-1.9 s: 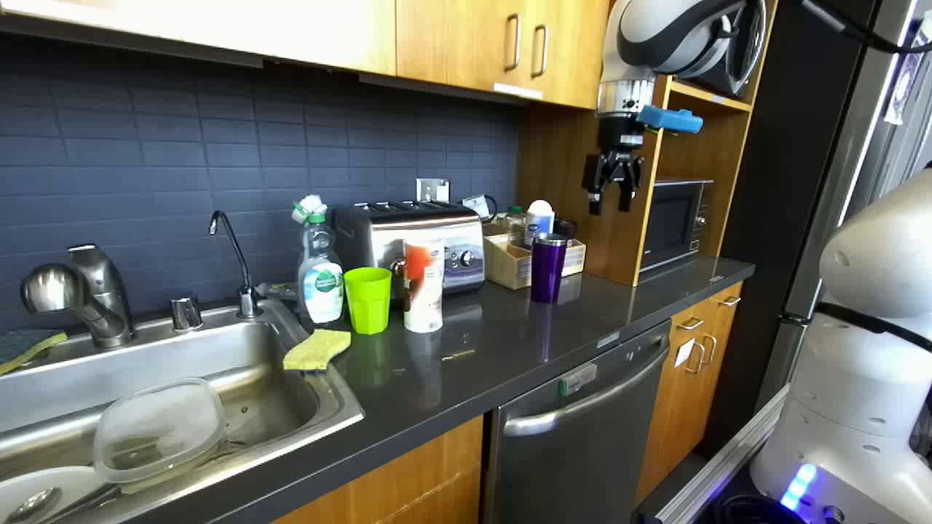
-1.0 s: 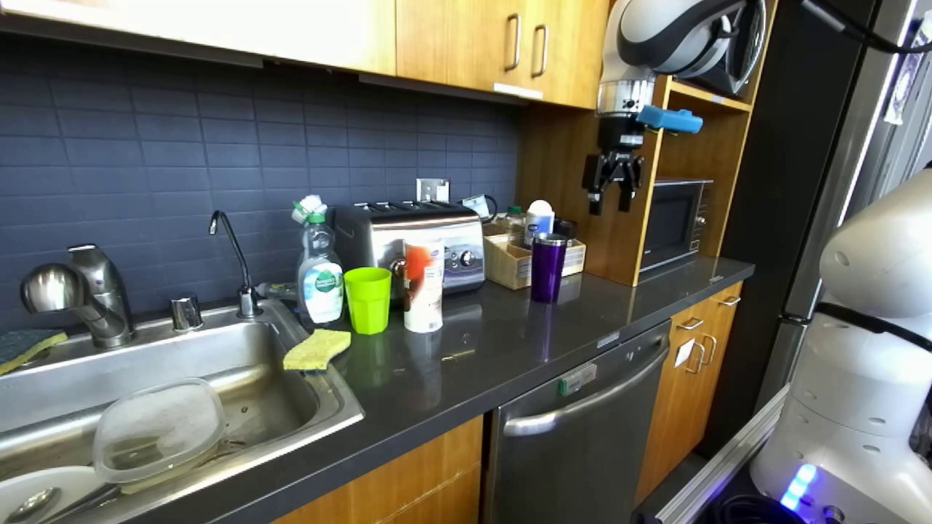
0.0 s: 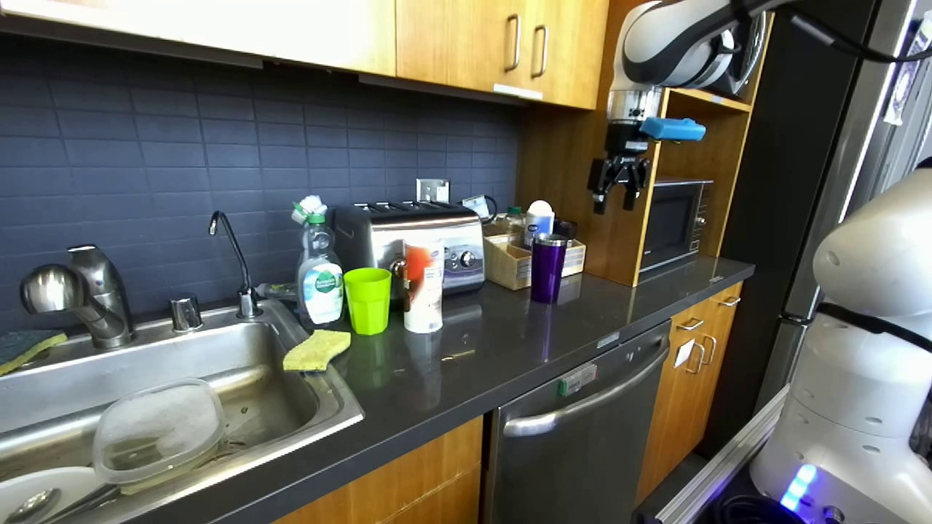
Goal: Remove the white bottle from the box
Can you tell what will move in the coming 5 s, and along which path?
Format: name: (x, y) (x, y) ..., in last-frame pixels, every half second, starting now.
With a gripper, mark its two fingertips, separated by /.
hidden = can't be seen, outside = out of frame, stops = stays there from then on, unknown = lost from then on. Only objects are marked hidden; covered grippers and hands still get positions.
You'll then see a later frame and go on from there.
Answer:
gripper: (626, 210)/(599, 214) (605, 211)/(579, 215) (589, 203)/(564, 206) (585, 199)/(560, 203) (574, 201)/(551, 205) (571, 206)/(548, 210) (566, 206)/(543, 210) stops

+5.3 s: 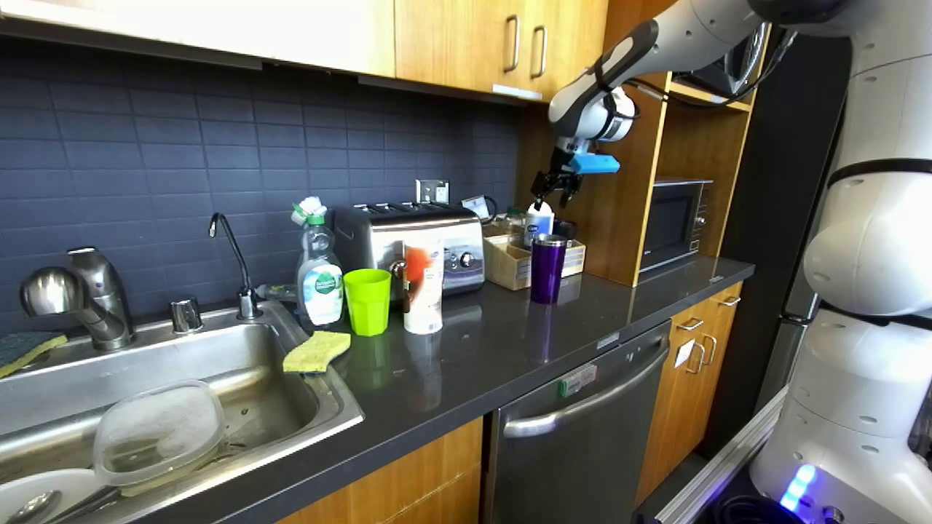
white bottle with blue label: (537, 236) (537, 236) (537, 236) (537, 236) (537, 236) (537, 236) (537, 236) (537, 233) (537, 227) (540, 219) (542, 212)
gripper: (561, 207)/(538, 209) (559, 209)/(537, 212) (559, 211)/(538, 215) (555, 215)/(534, 220) (552, 214)/(531, 219) (548, 215)/(530, 220) (548, 215)/(530, 219) (546, 212)/(528, 217) (547, 204)/(528, 209) (549, 196)/(531, 201) (552, 189)/(533, 193)

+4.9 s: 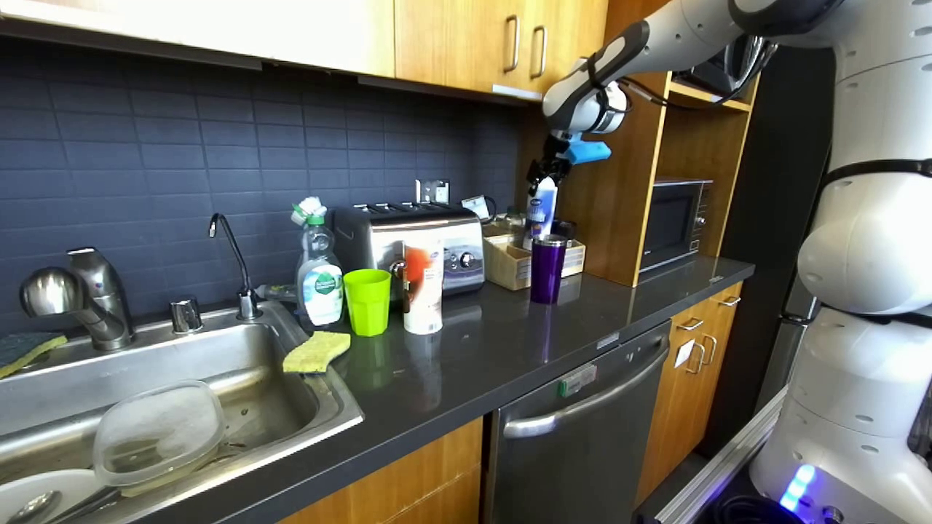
white bottle with blue label: (542, 213) (544, 210) (549, 210) (554, 210) (559, 210) (566, 207) (573, 207) (580, 212) (586, 220) (592, 228) (596, 233)
gripper: (551, 190)/(533, 194) (555, 187)/(536, 191) (560, 186)/(541, 190) (564, 187)/(546, 190) (569, 187)/(550, 190) (578, 184)/(559, 187) (584, 182)/(565, 185) (589, 187)/(570, 189) (596, 196)/(577, 198) (601, 205)/(582, 208) (603, 211)/(585, 214)

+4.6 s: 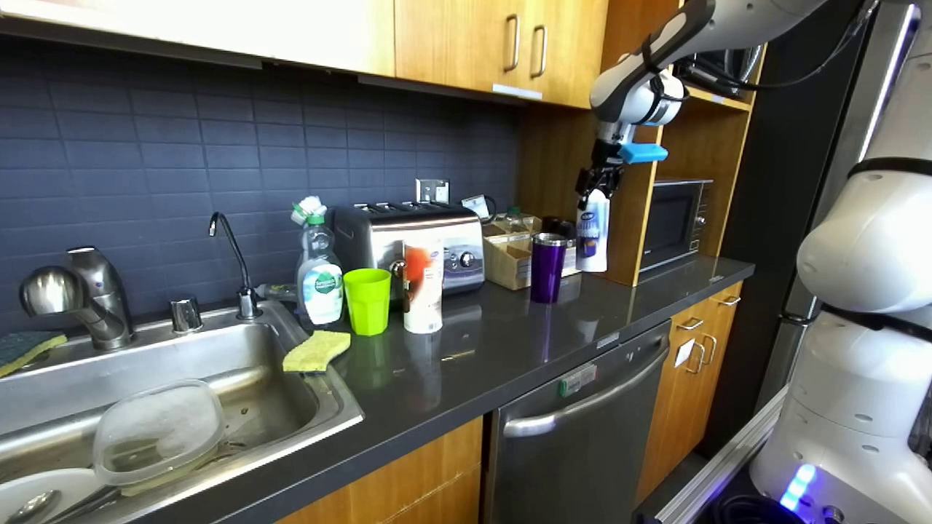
white bottle with blue label: (593, 230) (597, 234) (601, 239) (605, 243) (609, 247) (612, 250) (615, 254) (617, 259) stops
gripper: (601, 206)/(583, 209) (604, 212)/(585, 216) (609, 214)/(590, 218) (615, 216)/(597, 220) (618, 221)/(599, 225) (620, 223)/(601, 228) (625, 226)/(606, 231) (628, 231)/(608, 235) (630, 236)/(610, 240) (630, 236)/(610, 240) (629, 228)/(607, 233)

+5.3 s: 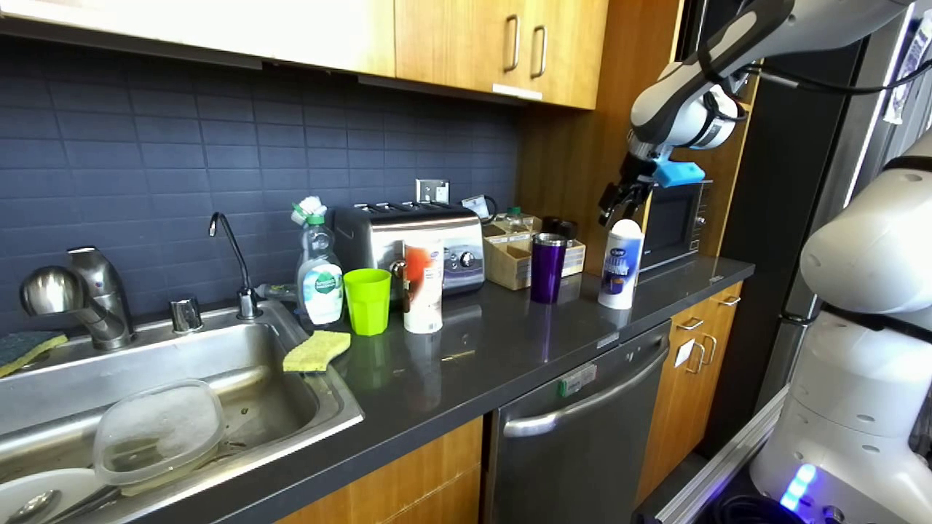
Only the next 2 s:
gripper: (625, 219)/(603, 224) (617, 203)/(597, 208) (620, 199)/(600, 202) (620, 199)/(600, 201) (616, 206)/(597, 207)

